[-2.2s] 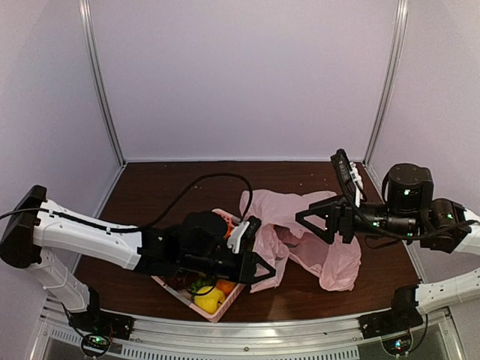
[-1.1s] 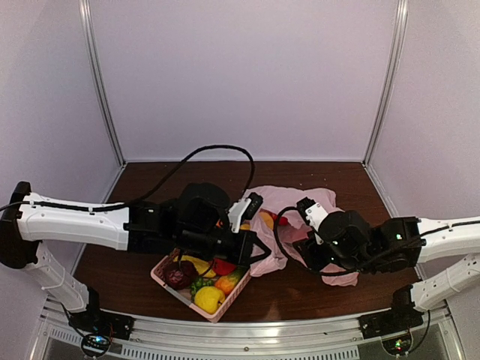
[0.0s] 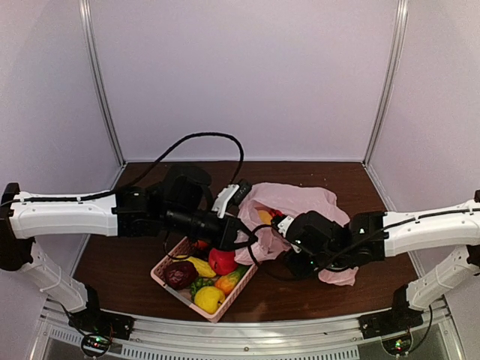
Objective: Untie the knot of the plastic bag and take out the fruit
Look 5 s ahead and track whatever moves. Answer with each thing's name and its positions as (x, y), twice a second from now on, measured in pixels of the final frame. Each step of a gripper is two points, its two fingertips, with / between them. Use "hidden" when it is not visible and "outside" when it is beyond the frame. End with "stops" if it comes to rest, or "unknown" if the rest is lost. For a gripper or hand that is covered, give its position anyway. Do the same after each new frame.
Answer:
pink plastic bag: (295, 228) (293, 218) (296, 214) (309, 208) (316, 211) (319, 220) (320, 228) (315, 232) (303, 228) (296, 223) (286, 215)
yellow peach: (263, 219) (264, 218) hidden hidden hidden hidden (310, 223) (307, 225) (302, 223) hidden hidden
red apple: (275, 216) (280, 212) (280, 211) (288, 213) (301, 215) (319, 216) (332, 219) (333, 223) hidden hidden hidden
robot's left gripper: (256, 241)/(256, 241) (250, 250)/(250, 250) (249, 255)/(249, 255) (253, 241)/(253, 241) (291, 230)/(292, 230) (282, 242)/(283, 242) (273, 257)/(273, 257) (265, 256)/(265, 256) (261, 270)/(261, 271) (259, 272)/(259, 272) (264, 266)/(264, 266)
robot's right gripper: (282, 261)/(296, 249) (289, 231)/(305, 225) (272, 215)/(296, 212) (291, 210)/(318, 209) (325, 212)/(352, 214) (318, 216)/(341, 215) (310, 232)/(335, 232) (315, 239)/(341, 240) (298, 217)/(326, 218) (285, 215)/(313, 214) (270, 207)/(296, 207)

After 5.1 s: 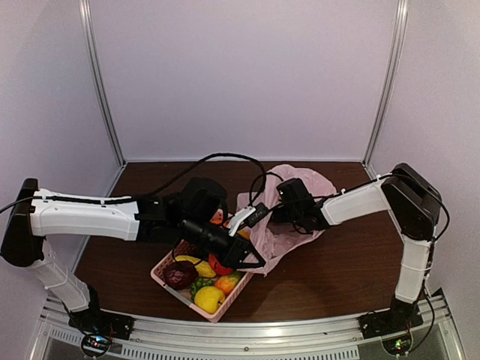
pink plastic bag: (285, 214) (286, 213) (296, 211) (304, 209) (309, 207) (310, 214) (308, 221) (307, 232) (307, 237) stops
yellow peach: hidden hidden (295, 203) (298, 218) (297, 240) (296, 273) (279, 272) (248, 259) (210, 268) (204, 273) (208, 273)
robot's left gripper: (264, 266)/(264, 266) (263, 260)/(264, 260) (262, 256)/(263, 256) (271, 237)/(271, 237) (269, 228)/(269, 228) (266, 211)/(266, 211) (255, 204)/(263, 206) (197, 180)/(217, 184) (137, 189)/(158, 188) (129, 188)/(151, 191) (130, 190)/(153, 193)
robot's right gripper: (269, 207)/(295, 207) (270, 209)/(288, 209) (284, 202)/(302, 202) (291, 216)/(304, 214) (291, 242)/(300, 238) (293, 276)/(303, 270) (279, 279)/(285, 270) (240, 263)/(253, 247) (195, 286)/(215, 269) (196, 281)/(219, 268) (200, 279)/(224, 267)

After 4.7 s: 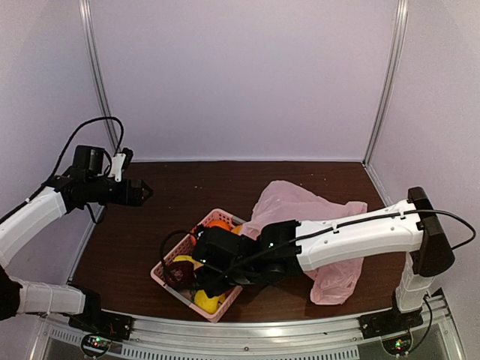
pink plastic bag: (307, 237) (307, 237) (307, 237) (305, 239) (303, 241) (303, 241) (303, 241) (305, 240) (312, 238) (318, 234) (316, 230)
red apple: hidden hidden hidden hidden hidden hidden hidden hidden (286, 221) (291, 222) (300, 228)
robot's left gripper: (130, 190)/(152, 193) (130, 191)/(153, 193) (130, 190)/(153, 193) (131, 191)/(153, 193) (156, 196)/(173, 202) (192, 214)/(207, 220) (228, 227)/(247, 235) (247, 234)/(257, 238) (265, 223)/(265, 223) (269, 210)/(270, 210) (273, 204)/(274, 204)
robot's right gripper: (200, 279)/(223, 267) (198, 280)/(226, 266) (197, 279)/(227, 264) (194, 265)/(226, 249) (241, 243)/(275, 223) (301, 226)/(334, 209) (301, 232)/(331, 214) (294, 241)/(323, 219) (301, 224)/(332, 205) (295, 232)/(312, 212) (292, 267)/(307, 254)

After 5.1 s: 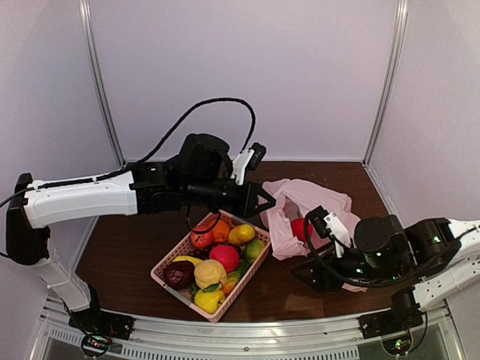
pink plastic bag: (315, 229) (312, 227) (309, 232) (309, 227) (309, 220) (311, 217) (317, 219) (325, 226) (328, 228) stops
red apple: (301, 229) (310, 227) (302, 222) (300, 220) (299, 218) (301, 218) (305, 218) hidden hidden hidden hidden
robot's left gripper: (274, 203)/(274, 203) (267, 202)/(267, 202) (266, 209)/(266, 210) (267, 210)/(267, 210) (266, 213)/(267, 213) (264, 218)/(264, 218) (265, 219)/(265, 220) (301, 238)/(302, 238) (319, 225)/(319, 226) (319, 228)/(320, 228) (304, 236)/(304, 237)
robot's right gripper: (292, 270)/(308, 257) (309, 267)/(325, 259) (311, 258)/(324, 250) (300, 267)/(311, 257) (309, 247)/(322, 241) (302, 226)/(324, 220) (298, 222)/(323, 217) (297, 219)/(325, 218) (294, 221)/(320, 221) (305, 230)/(331, 230) (305, 239)/(321, 238)

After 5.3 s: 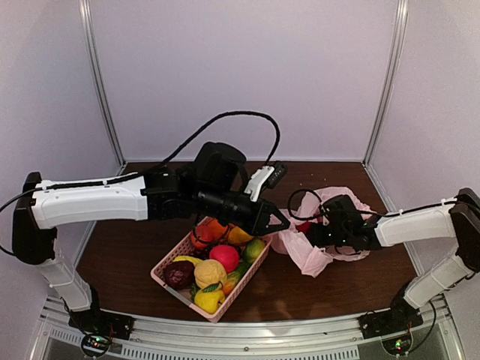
red apple: (305, 228) (319, 227) (325, 226) hidden hidden (328, 224) hidden hidden hidden hidden hidden
robot's left gripper: (288, 225)/(288, 226) (274, 219)/(275, 219) (281, 217)/(281, 217) (270, 191)/(270, 191) (278, 207)/(278, 208) (284, 200)/(284, 200) (286, 191)/(286, 191) (280, 206)/(280, 206) (275, 218)/(275, 218) (286, 243)/(287, 243) (293, 239)/(293, 239)
robot's right gripper: (307, 233)/(320, 232) (315, 225)/(326, 224) (304, 239)/(312, 235) (293, 227)/(300, 221) (314, 226)/(328, 223) (314, 238)/(326, 231) (307, 258)/(318, 249) (315, 249)/(328, 244) (304, 231)/(326, 225) (305, 220)/(329, 218) (287, 225)/(312, 223)

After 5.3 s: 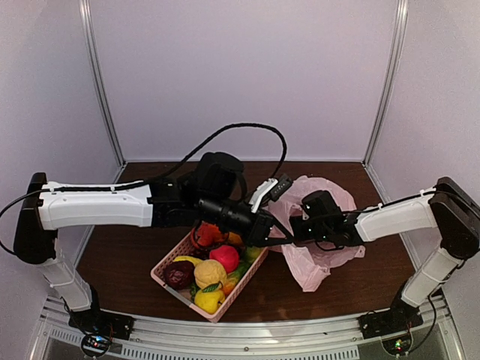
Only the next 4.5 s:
pink plastic bag: (317, 229) (309, 223) (313, 219) (321, 221) (326, 222) (328, 221) (324, 227) (321, 235) (333, 228) (331, 228)
red apple: hidden hidden hidden (312, 232) (313, 230) (315, 226) (316, 212) (321, 200) (336, 200) (337, 204)
robot's left gripper: (292, 240)/(292, 241) (290, 237)/(290, 237) (269, 227)/(269, 228) (265, 210)/(266, 210) (264, 203)/(265, 203) (266, 201)/(266, 201) (260, 211)/(260, 211) (271, 202)/(271, 202) (282, 197)/(288, 199) (254, 172)/(278, 179)
robot's right gripper: (281, 226)/(306, 224) (275, 226)/(292, 224) (281, 224)/(297, 222) (293, 221)/(308, 218) (294, 252)/(307, 242) (290, 234)/(302, 224) (299, 205)/(314, 198) (308, 190)/(320, 185) (323, 191)/(336, 187) (324, 195)/(337, 191)

